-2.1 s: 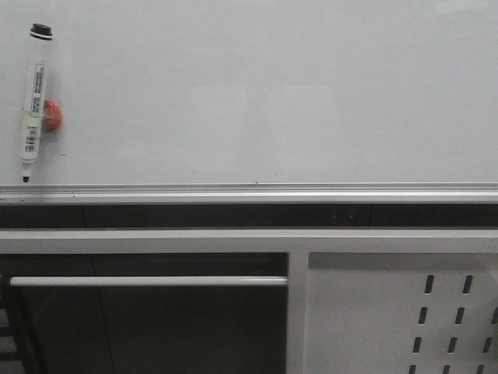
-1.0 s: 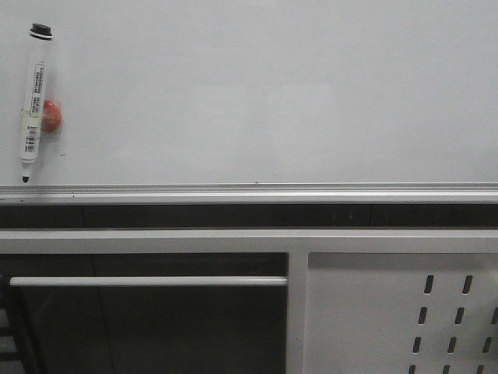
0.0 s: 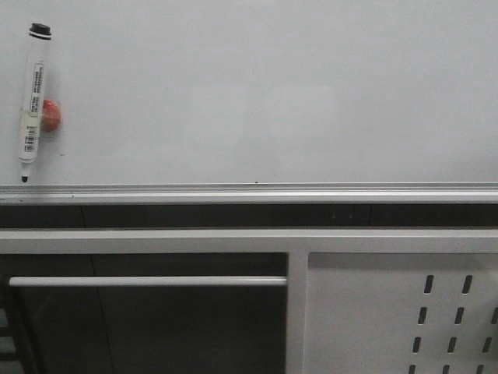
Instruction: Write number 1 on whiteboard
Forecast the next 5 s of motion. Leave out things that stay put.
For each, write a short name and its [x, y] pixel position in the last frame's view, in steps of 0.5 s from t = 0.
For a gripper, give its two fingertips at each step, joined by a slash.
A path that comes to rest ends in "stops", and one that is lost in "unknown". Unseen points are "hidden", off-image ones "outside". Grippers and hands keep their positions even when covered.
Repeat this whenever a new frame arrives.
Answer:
robot's left gripper: outside outside outside outside outside outside outside outside outside/[26, 156] [8, 187]/[38, 198] [18, 153]/[49, 162]

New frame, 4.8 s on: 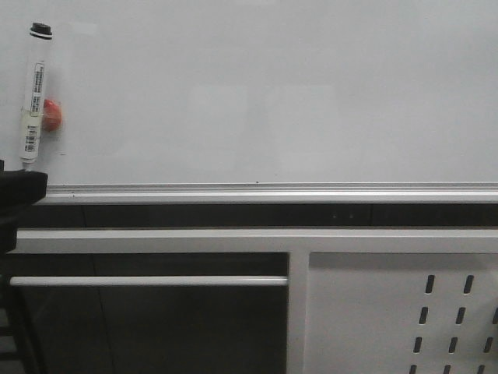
white marker with red magnet: [35, 104] [35, 104] [33, 104] [30, 92] [23, 82] [50, 94] [98, 120] [146, 146] [173, 147] [190, 140] [202, 107]
robot's left gripper: [7, 177]/[37, 187] [16, 135]/[47, 143] [36, 160]/[43, 162] [37, 148]/[44, 150] [23, 145]/[29, 147] [56, 138]/[61, 142] [94, 199]/[97, 205] [101, 195]/[103, 202] [91, 208]/[91, 217] [136, 170]/[136, 179] [129, 170]/[129, 179]
robot's right gripper: outside outside outside outside outside outside outside outside [391, 29]/[406, 48] [333, 45]/[361, 76] outside/[339, 22]

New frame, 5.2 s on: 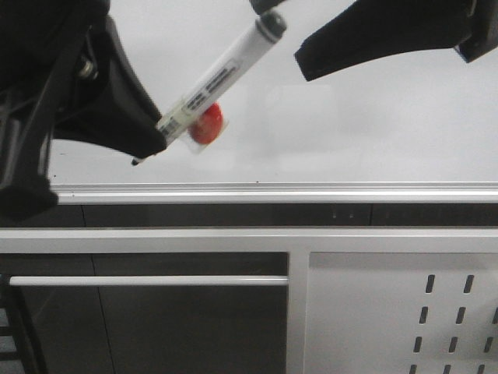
white marker with red magnet: [209, 90] [233, 99] [238, 75] [230, 83] [226, 80] [233, 79] [275, 31] hidden hidden hidden hidden
robot's left gripper: [147, 136]/[147, 145] [170, 152]/[170, 161] [180, 118]/[181, 127] [166, 128]/[167, 136] [179, 94]/[184, 125] [125, 41]/[139, 92] outside outside stops
robot's right gripper: outside/[334, 29] outside/[323, 21] outside/[320, 15] outside/[321, 14] outside/[320, 15] [315, 6]/[325, 20] outside outside stops

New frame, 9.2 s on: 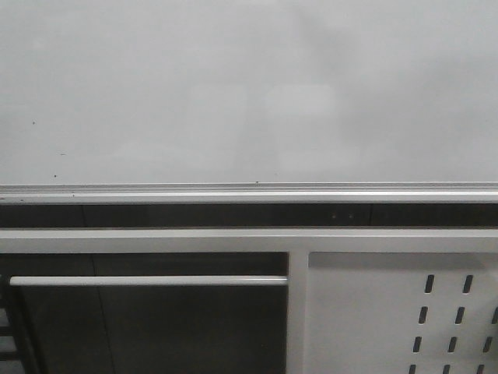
white marker with red magnet: hidden hidden hidden [371, 0] [380, 0] [385, 0] [378, 11] [373, 31] [372, 55] [372, 75] [370, 88]
robot's right gripper: outside outside outside outside outside outside [467, 10]/[478, 10] [458, 23]/[470, 23] [454, 50]/[466, 49] [452, 72]/[464, 71] [448, 80]/[460, 78]

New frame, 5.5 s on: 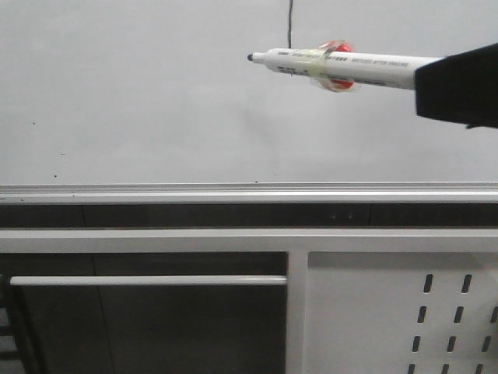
white marker with red magnet: [360, 68] [423, 126] [390, 152] [334, 170] [301, 190] [283, 210] [266, 230] [228, 196] [190, 163] [160, 136] [159, 133]
robot's left gripper: outside outside outside outside outside outside [16, 116]/[13, 134] [39, 99]/[24, 177] [108, 122]/[102, 197] [130, 147]/[125, 209] [111, 111]/[114, 161]
robot's right gripper: [460, 56]/[470, 54] outside outside [461, 144]/[470, 144] [376, 139]/[388, 140] [366, 134]/[379, 136] [336, 160]/[351, 162] [297, 73]/[312, 79] [263, 68]/[279, 74] [241, 43]/[258, 51] [241, 42]/[258, 50]

